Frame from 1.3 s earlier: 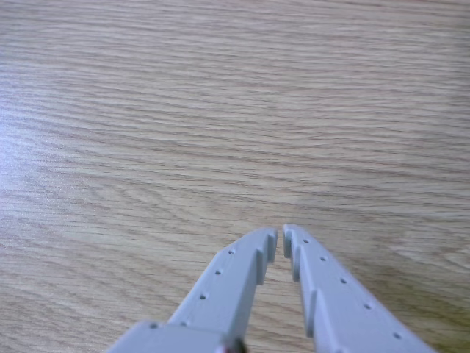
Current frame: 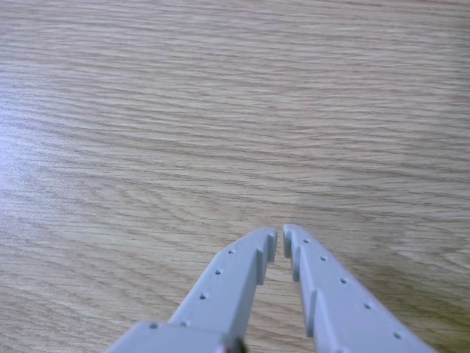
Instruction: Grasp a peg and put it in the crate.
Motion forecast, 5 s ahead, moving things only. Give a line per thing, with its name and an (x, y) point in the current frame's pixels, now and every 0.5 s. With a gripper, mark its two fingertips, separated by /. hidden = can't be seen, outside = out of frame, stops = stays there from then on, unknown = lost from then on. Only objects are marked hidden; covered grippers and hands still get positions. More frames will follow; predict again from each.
blue clothes peg: hidden hidden hidden hidden hidden hidden (233, 213) (265, 220) (268, 219) stops
white robot gripper: (274, 231)/(286, 227) (274, 231)/(286, 227) (273, 231)/(286, 227) (273, 231)/(286, 227) (241, 230)/(287, 228) (209, 228)/(288, 229) (186, 227)/(289, 229) (202, 228)/(289, 229) (227, 228)/(289, 228) (252, 227)/(289, 228) (252, 227)/(287, 227)

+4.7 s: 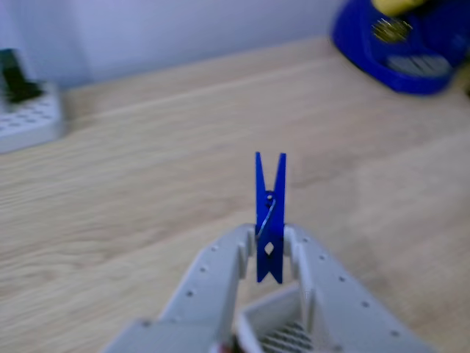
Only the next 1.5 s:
blue clothes peg: (269, 218) (275, 258) (273, 314) (258, 307)
white robot gripper: (252, 227)/(288, 227) (240, 227)/(287, 227) (242, 227)/(287, 227) (271, 229)/(286, 227)

